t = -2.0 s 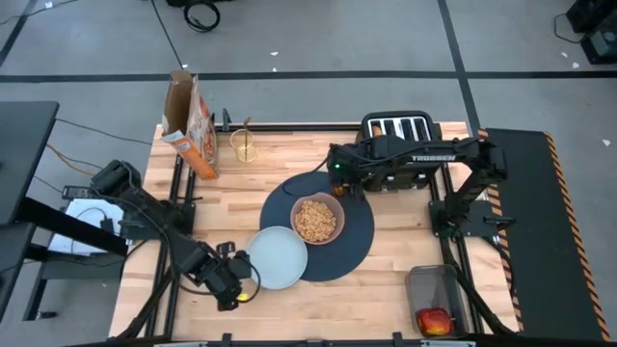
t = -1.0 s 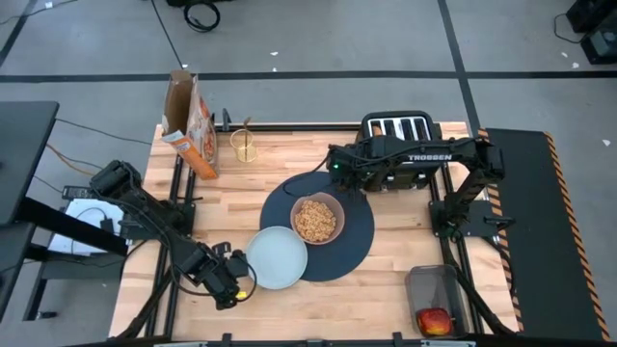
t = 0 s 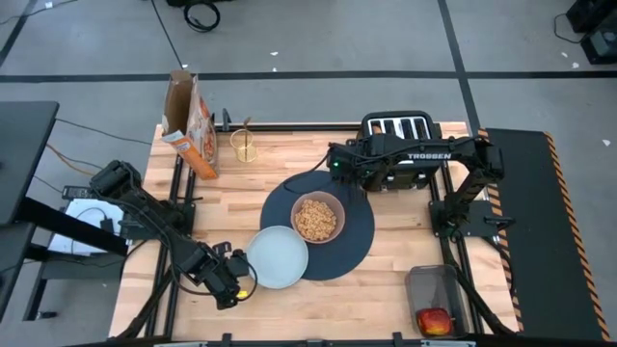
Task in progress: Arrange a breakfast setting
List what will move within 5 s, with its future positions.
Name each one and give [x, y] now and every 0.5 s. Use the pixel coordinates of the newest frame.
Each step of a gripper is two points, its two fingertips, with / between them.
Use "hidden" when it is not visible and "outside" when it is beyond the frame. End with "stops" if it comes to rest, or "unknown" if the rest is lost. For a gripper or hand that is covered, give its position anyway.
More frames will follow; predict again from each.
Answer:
left gripper: [238, 270]/[234, 278] [238, 270]/[234, 278] [238, 270]/[234, 278] [238, 271]/[234, 278] [238, 272]/[234, 279] [238, 272]/[234, 280] [238, 272]/[234, 280] [239, 271]/[235, 279] [240, 271]/[236, 279] [264, 264]/[259, 275] [265, 262]/[260, 275]
right gripper: [340, 185]/[340, 167] [341, 184]/[341, 165] [342, 183]/[342, 164] [341, 183]/[341, 163] [340, 183]/[340, 163] [339, 184]/[339, 163] [338, 185]/[338, 163] [335, 191]/[335, 169] [332, 198]/[333, 176] [316, 230]/[317, 209] [322, 232]/[322, 210]

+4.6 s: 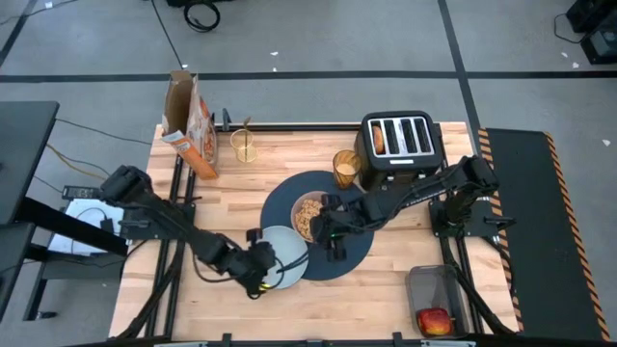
bagel half: [378, 140] [378, 140] [378, 140] [378, 140] [378, 140] [378, 140] [376, 125] [342, 163] [304, 193] [285, 200] [284, 200]
left gripper: [269, 262]/[263, 275] [264, 261]/[259, 275] [262, 257]/[257, 276] [271, 250]/[270, 264] [280, 243]/[282, 252] [279, 247]/[281, 255] [283, 240]/[285, 248] [287, 210]/[286, 230] [287, 197]/[284, 223] [291, 192]/[285, 221] [291, 203]/[290, 207]
right gripper: [312, 236]/[313, 215] [324, 231]/[324, 209] [336, 219]/[338, 198] [356, 185]/[362, 171] [375, 151]/[385, 145] [376, 146]/[382, 144] [373, 131]/[379, 127] [350, 165]/[352, 160] [316, 195]/[317, 191] [298, 203]/[300, 197] [298, 205]/[305, 195]

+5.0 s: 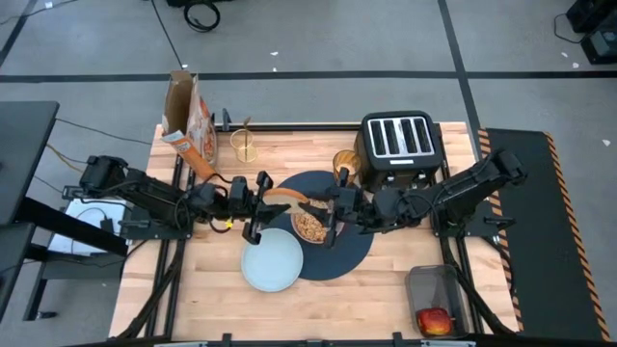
bagel half: [284, 200] [279, 217] [260, 247] [258, 248] [263, 253] [267, 255] [269, 259] [271, 261] [273, 265] stops
left gripper: [291, 203]/[290, 207] [281, 219]/[281, 222] [259, 249]/[258, 253] [255, 246]/[253, 250] [259, 250]/[257, 254] [263, 253]/[260, 256] [265, 256]/[262, 260] [271, 256]/[261, 267] [273, 260]/[266, 274] [273, 265]/[273, 282] [276, 261]/[276, 278]
right gripper: [298, 205]/[305, 195] [316, 213]/[329, 190] [315, 214]/[323, 191] [314, 209]/[323, 188] [314, 210]/[322, 188] [313, 210]/[322, 188] [314, 211]/[322, 189] [314, 211]/[322, 189] [314, 214]/[321, 191] stops

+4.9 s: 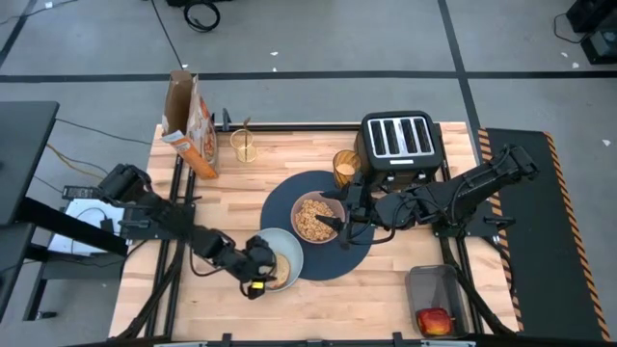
bagel half: [275, 270] [274, 265] [274, 260] [275, 260] [274, 261] [273, 258] [272, 257] [269, 256] stops
left gripper: [276, 262]/[276, 280] [275, 255]/[275, 270] [275, 250]/[276, 260] [272, 249]/[273, 259] [271, 249]/[272, 259] [271, 248]/[271, 258] [270, 248]/[269, 257] [268, 247]/[267, 257] [267, 245]/[265, 254] [260, 237]/[257, 246] [251, 193]/[250, 201]

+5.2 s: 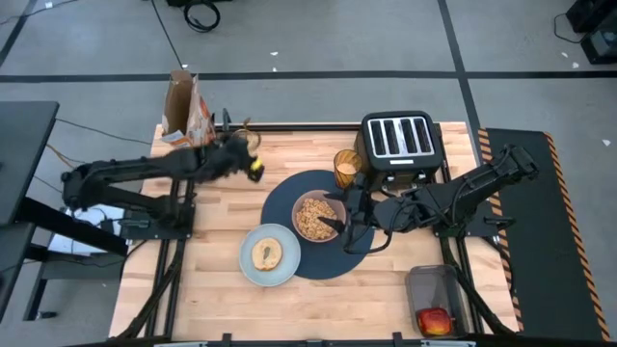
gold wire utensil holder: [244, 146] [244, 146] [244, 146] [245, 146] [258, 145] [280, 145] [301, 144] stops
gold spoon: [246, 137] [246, 137] [246, 137] [246, 137] hidden hidden hidden hidden hidden [303, 138] [303, 138]
left gripper: [249, 168]/[250, 176] [245, 141]/[249, 149] [243, 142]/[247, 151] [241, 146]/[245, 153] [255, 146]/[258, 151] [276, 144]/[279, 149] [297, 141]/[300, 146] [302, 134]/[305, 142] [304, 126]/[307, 137] [305, 117]/[309, 133] [307, 118]/[313, 132]

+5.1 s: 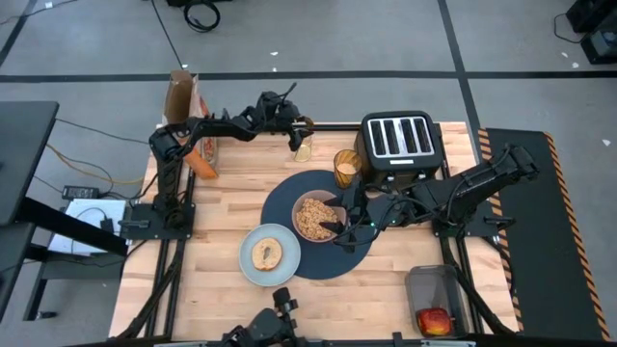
gold spoon: [303, 138] [301, 136] [295, 130] [287, 123] [280, 133] [283, 197] [292, 236] [295, 241] [294, 235] [296, 216] [293, 177]
left gripper: [308, 119]/[313, 132] [312, 118]/[312, 122] [311, 113]/[311, 116] [304, 100]/[304, 103] [288, 111]/[288, 114] [288, 179]/[288, 182] [295, 225]/[295, 228] [298, 234]/[298, 237] [297, 226]/[297, 229] [295, 205]/[295, 208] [289, 160]/[290, 163]
right gripper: [318, 224]/[323, 202] [319, 206]/[329, 187] [331, 193]/[334, 176] [335, 192]/[338, 174] [333, 198]/[335, 179] [318, 224]/[323, 205] [310, 232]/[313, 232] [286, 230]/[292, 249] [288, 234]/[291, 230] [297, 221]/[303, 207] [301, 201]/[312, 185]

